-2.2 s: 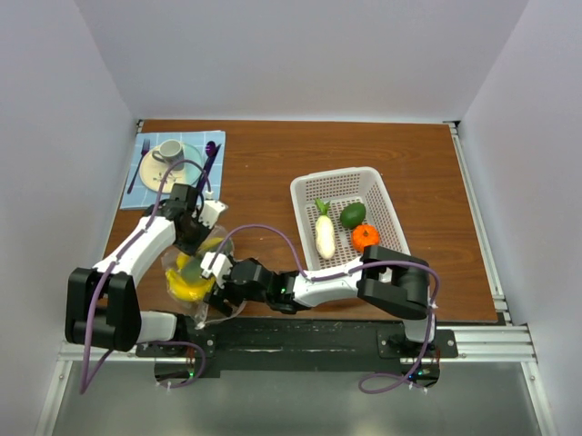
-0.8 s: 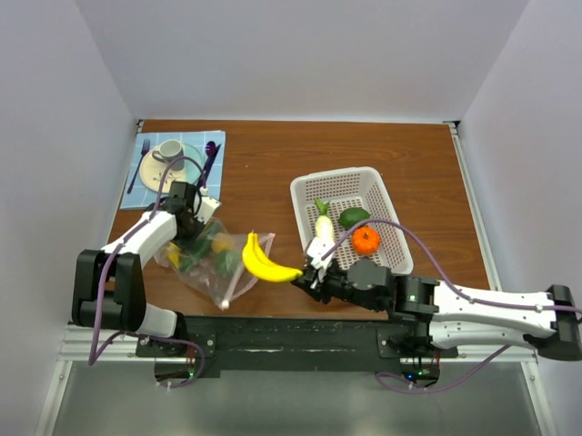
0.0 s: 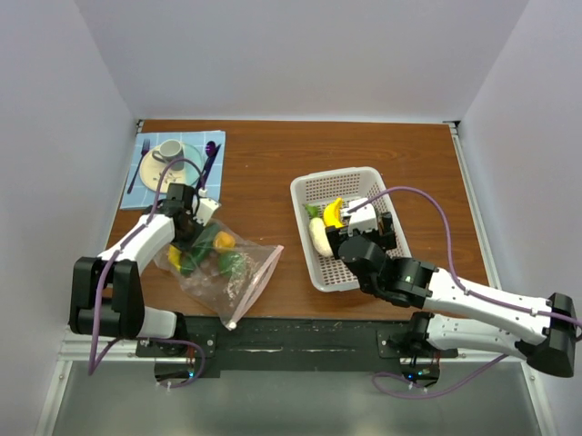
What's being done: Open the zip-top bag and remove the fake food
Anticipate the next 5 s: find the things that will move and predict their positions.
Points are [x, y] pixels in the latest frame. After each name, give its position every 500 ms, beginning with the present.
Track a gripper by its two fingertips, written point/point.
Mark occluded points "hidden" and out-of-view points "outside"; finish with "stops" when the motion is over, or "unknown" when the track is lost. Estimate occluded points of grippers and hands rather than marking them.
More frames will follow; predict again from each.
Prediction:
clear zip-top bag: [220, 271] [221, 271] [221, 271] [214, 265] [211, 262] [212, 264] [220, 266] [228, 265] [226, 268] [225, 276] [221, 276]
green-yellow mango: [231, 264] [231, 264] [231, 264] hidden hidden hidden [285, 244] hidden hidden [372, 240] [373, 241]
small yellow-orange fruit: [225, 242] [226, 243] [226, 243] hidden hidden [225, 243] [230, 246] [247, 260] [257, 273] [260, 278] [259, 283]
dark green cucumber: [199, 251] [201, 251] [201, 251] [200, 251] [200, 252] [200, 252] [205, 252] [226, 258] [238, 268] [241, 276] [239, 278]
single yellow banana: [185, 248] [185, 248] [185, 248] [185, 248] [185, 248] [186, 248] [191, 248] [209, 254] [220, 267] [224, 281] [224, 283]
robot's left gripper: [184, 248]/[184, 248] [187, 250]/[187, 250] [188, 249]/[188, 249] [188, 249]/[188, 249] [188, 249]/[188, 249] [189, 249]/[189, 249] [189, 250]/[189, 250] [199, 219]/[199, 219] [197, 230]/[197, 230] [189, 256]/[189, 256] [175, 211]/[190, 222]
robot's right gripper: [340, 232]/[375, 222] [289, 263]/[292, 260] [253, 288]/[262, 274] [226, 284]/[245, 257] [215, 275]/[235, 250] [233, 274]/[245, 258] [271, 263]/[287, 246] [344, 234]/[367, 233] [335, 234]/[368, 230] [296, 282]/[299, 278] [272, 301]/[283, 287]

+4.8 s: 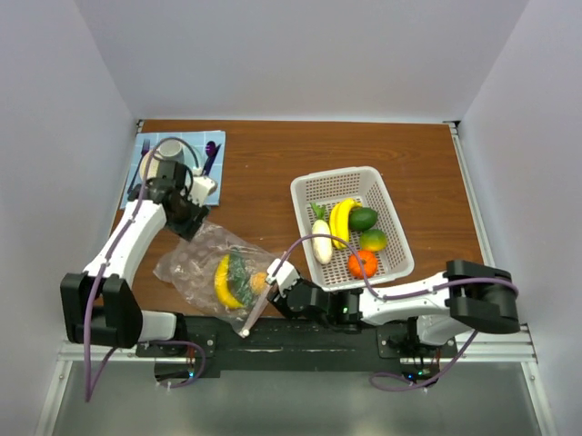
clear zip-top bag: [221, 276] [220, 277] [222, 279] [221, 283] [221, 282] [221, 282] [221, 282] [219, 281] [208, 277] [206, 275] [213, 277]
small yellow-orange fruit: [260, 282] [257, 284] [255, 284] hidden hidden [335, 272] hidden [332, 269] [333, 269] hidden [333, 269]
dark green cucumber: [239, 278] [238, 278] [237, 279] [237, 281] [233, 279] [233, 278] [233, 278] [233, 279] [225, 283] hidden [244, 274]
single yellow banana: [225, 283] [223, 283] [224, 285] [223, 286] [221, 285] [220, 284] [220, 284] [219, 285] [211, 289] [209, 285] [214, 285]
robot's left gripper: [174, 226]/[192, 237] [194, 251]/[197, 252] [210, 259]/[210, 259] [208, 265]/[208, 265] stops
robot's right gripper: [275, 300]/[285, 286] [258, 303]/[276, 278] [249, 298]/[268, 272] [255, 293]/[267, 277] [283, 250]/[300, 237] [306, 238]/[336, 225] [282, 276]/[282, 276] [253, 284]/[255, 281] [221, 293]/[241, 269] [212, 281]/[235, 260] [236, 282]/[255, 266]

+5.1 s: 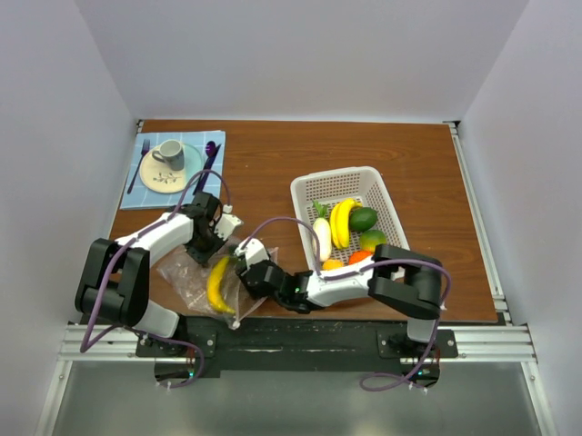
clear zip-top bag: [216, 278] [213, 271] [213, 269] [215, 269] [215, 271] [213, 271] [211, 272] [213, 272] [214, 272] [218, 268] [219, 266]
dark green cucumber: [244, 274] [262, 256] [335, 231] [361, 224] stops
single yellow banana: [216, 285] [216, 278] [216, 278] [216, 278] [216, 278] [216, 278] [213, 283] [210, 283] [212, 281] [219, 273] [220, 275]
robot's left gripper: [203, 264]/[203, 264] [193, 258]/[193, 258] [189, 257]/[189, 257] [191, 257]/[191, 257] [192, 258]/[192, 258] [192, 258]/[192, 258] [195, 245]/[199, 248] [194, 283]/[194, 283] [199, 283]/[199, 283] [208, 270]/[208, 270] [212, 271]/[212, 271]
robot's right gripper: [247, 280]/[259, 270] [269, 274]/[278, 266] [324, 232]/[353, 223] [290, 257]/[319, 239] [265, 278]/[283, 260] [247, 278]/[261, 262] [245, 288]/[256, 274] [244, 287]/[255, 275] [243, 282]/[254, 271] [237, 289]/[257, 267] [226, 296]/[244, 272]

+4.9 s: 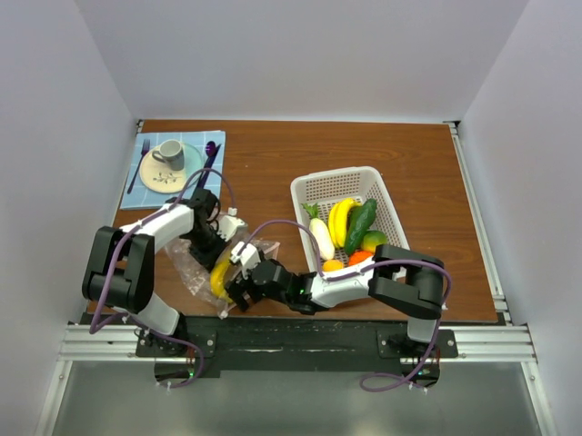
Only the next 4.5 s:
clear zip-top bag: [219, 266] [217, 263] [218, 263] [223, 266] [223, 267] [223, 268] [222, 264] [220, 257] [223, 254] [228, 252]
single yellow banana: [220, 275] [217, 275] [220, 270] [233, 259] [234, 257] [237, 258] [246, 269] [252, 286] [287, 263] [331, 235]
robot's left gripper: [212, 271]/[212, 271] [211, 270]/[211, 270] [212, 272]/[212, 272] [211, 272]/[211, 272] [209, 271]/[209, 271] [207, 271]/[207, 271] [205, 269]/[205, 269] [204, 262]/[204, 262] [211, 231]/[218, 237] [202, 189]/[227, 209]
robot's right gripper: [229, 294]/[247, 271] [214, 303]/[233, 279] [217, 292]/[238, 271] [239, 279]/[251, 268] [234, 287]/[248, 273] [234, 283]/[238, 278] [244, 292]/[246, 289] [263, 324]/[264, 321] [316, 222]/[319, 220] [320, 228]/[352, 217]

